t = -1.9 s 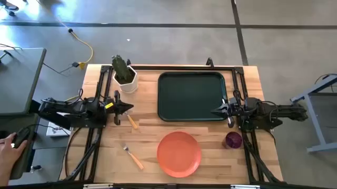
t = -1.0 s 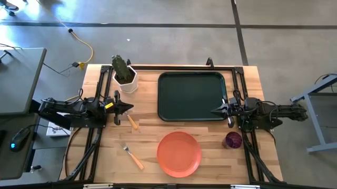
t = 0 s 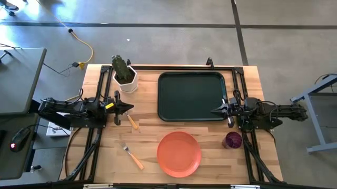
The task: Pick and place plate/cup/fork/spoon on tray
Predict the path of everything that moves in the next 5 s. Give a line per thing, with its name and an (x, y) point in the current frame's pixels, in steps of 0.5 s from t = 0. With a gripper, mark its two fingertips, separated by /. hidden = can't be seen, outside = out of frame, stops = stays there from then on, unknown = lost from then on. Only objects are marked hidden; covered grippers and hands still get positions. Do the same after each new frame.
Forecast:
coral round plate: (179, 154) (179, 154) (179, 154) (179, 154) (179, 154) (179, 154) (179, 154) (180, 151) (180, 151) (178, 153) (171, 151)
robot's left gripper: (134, 106)/(134, 106) (134, 105)/(134, 105) (133, 106)/(133, 106) (138, 105)/(138, 109) (153, 118)/(153, 123) (168, 128)/(168, 133) (173, 134)/(173, 138) (172, 133)/(172, 136) (173, 128)/(173, 133) (171, 132)/(171, 134) (172, 132)/(172, 132)
robot's right gripper: (211, 112)/(211, 112) (212, 104)/(212, 104) (222, 95)/(222, 95) (218, 92)/(218, 92) (208, 100)/(208, 100) (205, 104)/(205, 104) (202, 110)/(202, 110) stops

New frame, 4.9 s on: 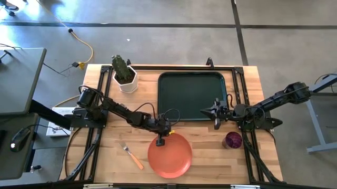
coral round plate: (170, 155) (176, 134) (183, 112) (185, 99) (183, 99) (181, 98) (183, 97) (190, 98) stops
robot's left gripper: (171, 133)/(171, 133) (179, 119)/(179, 119) (180, 91)/(180, 91) (174, 83)/(174, 83) (172, 82)/(172, 82) (172, 81)/(173, 82) (163, 91)/(163, 92) (172, 91)/(172, 91) (169, 87)/(169, 88) (166, 99)/(166, 100) (168, 115)/(168, 116)
robot's right gripper: (200, 111)/(200, 111) (202, 106)/(202, 106) (202, 119)/(202, 119) (186, 105)/(186, 105) (184, 104)/(184, 104) (183, 104)/(183, 104) (183, 106)/(183, 106) (183, 104)/(183, 104) (187, 99)/(187, 99) (194, 99)/(195, 97) (209, 105)/(211, 103)

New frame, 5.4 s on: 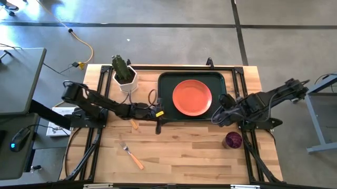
robot's left gripper: (176, 115)/(176, 120) (193, 121)/(192, 128) (212, 123)/(212, 130) (221, 123)/(223, 129) (228, 125)/(231, 131) (224, 127)/(227, 132) (222, 126)/(224, 132) (220, 123)/(223, 129) (215, 122)/(216, 127) (194, 111)/(196, 115) (152, 104)/(155, 108)
robot's right gripper: (221, 114)/(223, 112) (232, 125)/(234, 123) (224, 114)/(227, 113) (227, 116)/(229, 114) (225, 106)/(226, 105) (225, 108)/(227, 106) (227, 115)/(229, 113) (229, 115)/(231, 114) (229, 116)/(230, 114) (229, 118)/(231, 116) (229, 121)/(230, 119)

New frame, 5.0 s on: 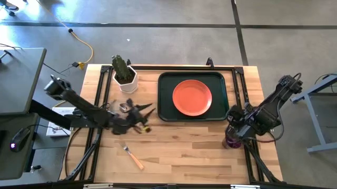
purple plastic cup: (232, 140) (232, 140) hidden hidden hidden hidden (209, 140) (187, 136) (176, 134) (163, 132) (155, 130)
robot's left gripper: (152, 104)/(155, 108) (150, 109)/(150, 114) (157, 103)/(157, 107) (157, 102)/(157, 106) (156, 101)/(157, 105) (157, 102)/(158, 106) (158, 104)/(159, 107) (160, 105)/(161, 109) (159, 103)/(160, 107) (155, 109)/(155, 113) (149, 112)/(150, 117)
robot's right gripper: (229, 121)/(230, 119) (223, 126)/(224, 124) (234, 137)/(234, 134) (233, 135)/(236, 128) (236, 135)/(239, 129) (229, 132)/(229, 131) (212, 134)/(212, 134) (190, 128)/(190, 128) (178, 128)/(178, 128) (168, 119)/(168, 119) (158, 118)/(158, 118)

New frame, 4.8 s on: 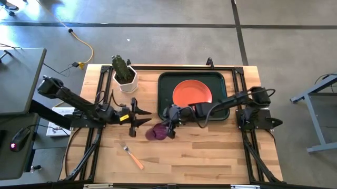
purple plastic cup: (157, 132) (152, 125) (147, 128) (146, 127) (147, 128) (149, 126) (147, 124) (145, 122) stops
robot's left gripper: (152, 114)/(152, 119) (148, 110)/(149, 114) (146, 108)/(146, 113) (145, 106)/(146, 110) (144, 107)/(145, 110) (144, 108)/(145, 112) stops
robot's right gripper: (161, 124)/(161, 124) (154, 119)/(154, 119) (151, 120)/(151, 120) (148, 120)/(148, 120) (150, 122)/(150, 122) (152, 118)/(152, 118) (152, 120)/(152, 120) (151, 119)/(152, 116) (164, 119)/(166, 114) (181, 127)/(183, 123) (185, 151)/(185, 147)

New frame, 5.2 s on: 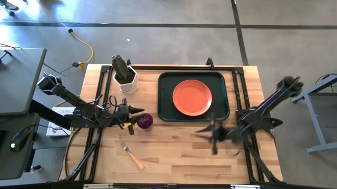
purple plastic cup: (145, 122) (145, 122) (145, 122) (145, 122) (146, 122) (150, 113) (161, 95) (167, 81) stops
robot's left gripper: (145, 110)/(146, 114) (147, 108)/(149, 112) (147, 112)/(149, 118) (144, 108)/(147, 114) (145, 113)/(146, 115) (147, 109)/(147, 109) (159, 86)/(159, 86) (166, 73)/(166, 74) (164, 71)/(164, 72) (163, 68)/(167, 70) (167, 72)/(170, 76)
robot's right gripper: (196, 135)/(195, 133) (213, 116)/(213, 115) (214, 112)/(214, 112) (213, 113)/(214, 109) stops

